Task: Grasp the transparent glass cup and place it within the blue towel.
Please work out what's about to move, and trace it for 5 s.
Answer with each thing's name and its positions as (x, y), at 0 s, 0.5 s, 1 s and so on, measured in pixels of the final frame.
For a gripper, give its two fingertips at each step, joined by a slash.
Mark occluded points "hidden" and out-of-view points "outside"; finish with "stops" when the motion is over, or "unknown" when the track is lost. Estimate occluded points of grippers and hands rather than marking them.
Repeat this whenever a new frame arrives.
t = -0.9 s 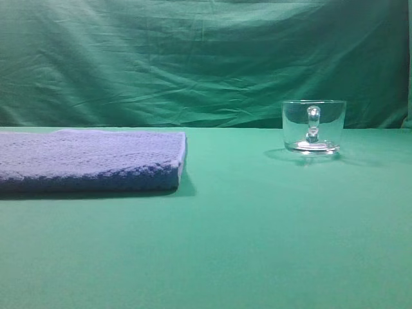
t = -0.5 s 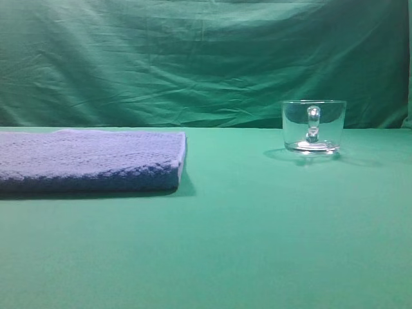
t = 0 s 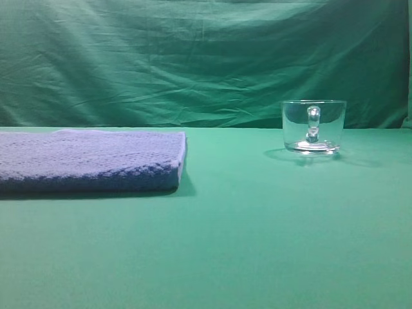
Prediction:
transparent glass cup: (314, 127) (314, 127) (314, 127) (314, 127) (314, 127) (314, 127) (314, 127) (314, 127) (314, 127) (314, 125) (219, 122)
black robot gripper: outside outside outside outside outside (343, 33)/(411, 44) (295, 83)/(365, 86) (285, 122)/(346, 123) (302, 128)/(338, 127) (323, 125)/(340, 124) (234, 125)/(248, 123)

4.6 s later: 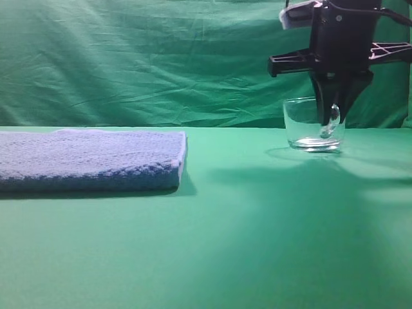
transparent glass cup: (314, 124) (206, 122) (97, 120) (71, 123) stops
black robot gripper: (325, 125)/(340, 123) (221, 125)/(236, 124) (117, 125)/(131, 124) (96, 55)/(122, 56) outside outside outside outside outside outside outside

